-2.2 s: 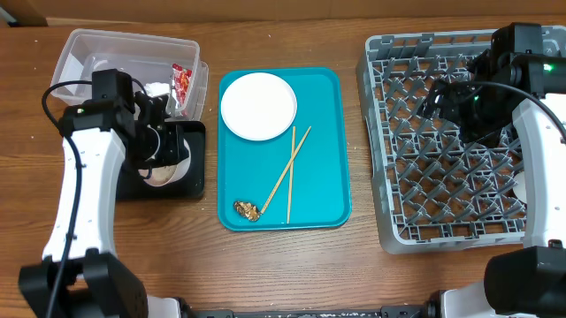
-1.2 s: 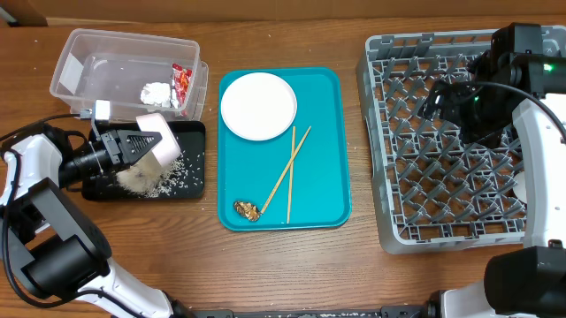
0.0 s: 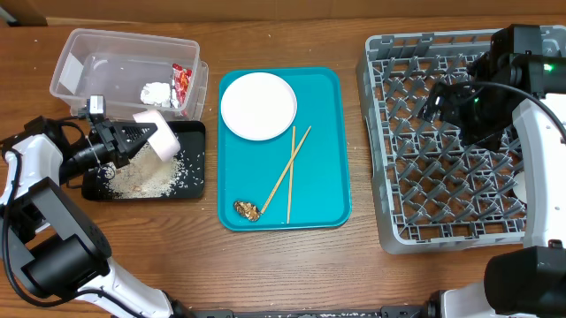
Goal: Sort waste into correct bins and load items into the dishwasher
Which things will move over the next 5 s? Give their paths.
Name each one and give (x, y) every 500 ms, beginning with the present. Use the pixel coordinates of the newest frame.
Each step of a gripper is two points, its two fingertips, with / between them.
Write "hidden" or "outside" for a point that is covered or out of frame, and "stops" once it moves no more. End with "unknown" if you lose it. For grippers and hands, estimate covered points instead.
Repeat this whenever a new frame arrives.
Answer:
small white bowl: (157, 134) (158, 133) (206, 141) (254, 148) (302, 155) stops
wooden chopstick: (286, 170) (286, 170) (299, 171) (312, 173) (325, 174) stops
wooden chopstick: (291, 175) (291, 175) (298, 175) (305, 176) (311, 177) stops
robot's left gripper: (156, 126)/(156, 126) (157, 126)/(157, 126) (213, 133)/(213, 133) (296, 147)/(296, 147) (318, 167)/(321, 169) (298, 152)/(322, 164) (196, 127)/(229, 120) (178, 138)/(211, 125) stops
robot's right gripper: (418, 120)/(460, 138) (418, 121)/(461, 138) (419, 121)/(462, 138) (419, 121)/(462, 138) (419, 121)/(462, 138) (419, 121)/(462, 138) (387, 117)/(428, 130) (321, 144)/(356, 146) (315, 166)/(333, 166) (320, 171)/(327, 172) (327, 167)/(328, 167)

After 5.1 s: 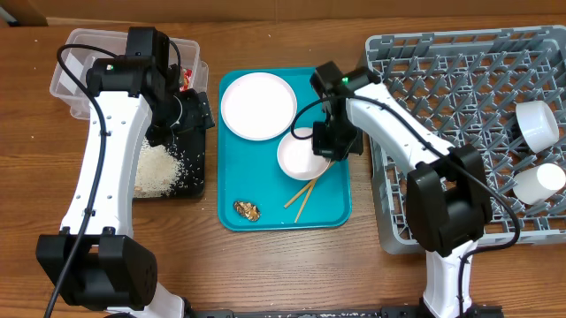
small white bowl: (303, 154) (326, 95) hidden hidden hidden hidden (524, 69) hidden hidden (471, 91) (471, 91)
wooden chopstick: (321, 172) (301, 154) (285, 138) (281, 134) stops
robot's left gripper: (178, 137)/(212, 124) (178, 136)/(212, 123) (178, 133)/(213, 120) (178, 132)/(213, 118) (178, 129)/(213, 116) (178, 129)/(213, 116) (178, 128)/(213, 115) (178, 128)/(213, 115) (178, 128)/(213, 115) (177, 129)/(214, 115) (158, 148)/(197, 135)
robot's right gripper: (330, 163)/(330, 163) (416, 52)/(417, 52) outside outside outside (543, 76)/(543, 76) (522, 88)/(522, 88) (513, 92)/(515, 93) (487, 83)/(502, 87) (385, 80)/(417, 89) (294, 96)/(318, 96)

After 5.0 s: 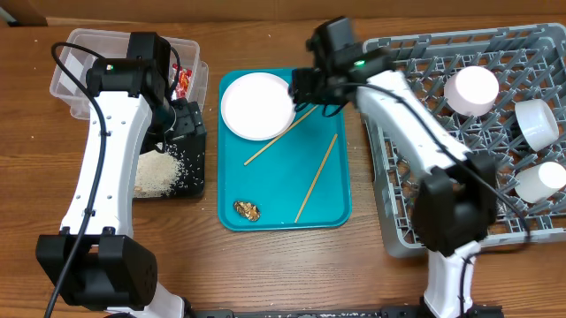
pinkish white plate: (258, 106) (258, 106) (258, 106) (275, 110) (385, 39) (491, 31) (497, 56) (490, 55) (486, 47) (469, 59) (443, 81)
wooden chopstick: (281, 134) (281, 134) (286, 140) (308, 171) (313, 178) stops
robot's right gripper: (292, 98)/(315, 99) (284, 116)/(300, 116) (291, 126)/(298, 126) (309, 124)/(309, 124) (439, 32)/(440, 32) (516, 59)/(517, 59) (505, 86)/(505, 86) (498, 74)/(499, 74) (499, 67)/(500, 67) (480, 95)/(480, 95) (456, 104)/(462, 106)

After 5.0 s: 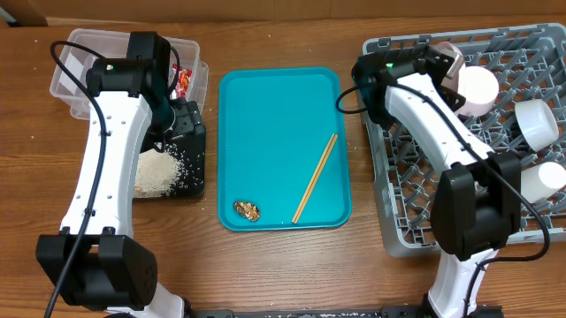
robot's right gripper: (456, 104)/(462, 106) (442, 102)/(480, 113) (336, 101)/(378, 118) (327, 150)/(343, 155) (389, 160)/(389, 160) (407, 190)/(407, 190) (392, 194)/(392, 194) (384, 196)/(384, 196) (393, 194)/(393, 194) (365, 159)/(373, 160) (306, 157)/(331, 161)

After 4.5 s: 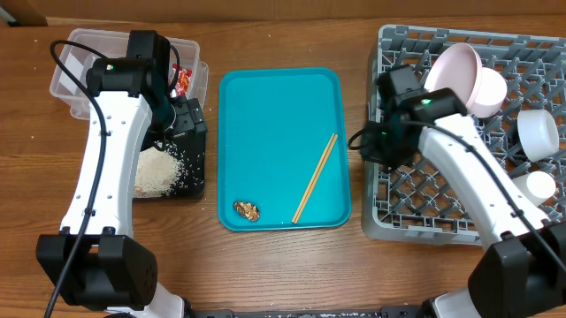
wooden chopstick: (316, 178) (316, 178) (316, 178) (314, 178) (319, 178) (323, 176) (329, 173) (366, 148) (396, 145) (397, 151) (392, 161)
robot's right gripper: (365, 159)/(373, 160) (306, 157)/(331, 161) (289, 185)/(313, 188) (292, 190)/(313, 194) (313, 196)/(321, 198) (321, 196)/(322, 196) (326, 195)/(327, 195) (361, 156)/(361, 156) (401, 157)/(401, 157) (396, 165)/(397, 165) (391, 165)/(401, 166)

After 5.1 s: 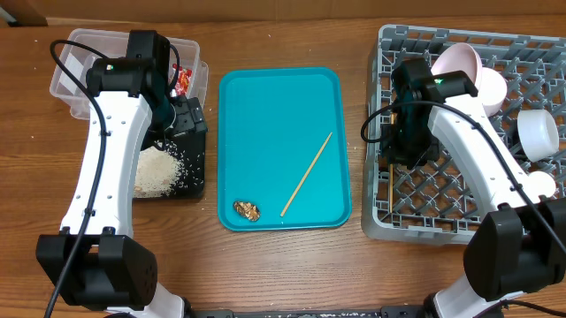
wooden chopstick: (307, 174) (307, 174) (307, 174) (308, 175) (317, 169) (340, 148) (387, 134) (388, 151) (378, 159) stops
robot's left gripper: (155, 145)/(198, 131) (155, 145)/(198, 131) (154, 145)/(198, 130) (154, 145)/(198, 131) (154, 145)/(198, 131) (154, 145)/(198, 131) (154, 145)/(198, 131) (154, 145)/(198, 131) (154, 145)/(198, 131) (174, 142)/(218, 130) (213, 193)/(257, 192)
robot's right gripper: (391, 165)/(401, 166) (316, 128)/(337, 131) (297, 173)/(316, 178) (305, 182)/(314, 185) (311, 186)/(312, 186) (336, 141)/(337, 141) (395, 133)/(396, 133) (389, 153)/(389, 153) (383, 152)/(394, 153) (400, 113)/(448, 124) (416, 115)/(463, 129)

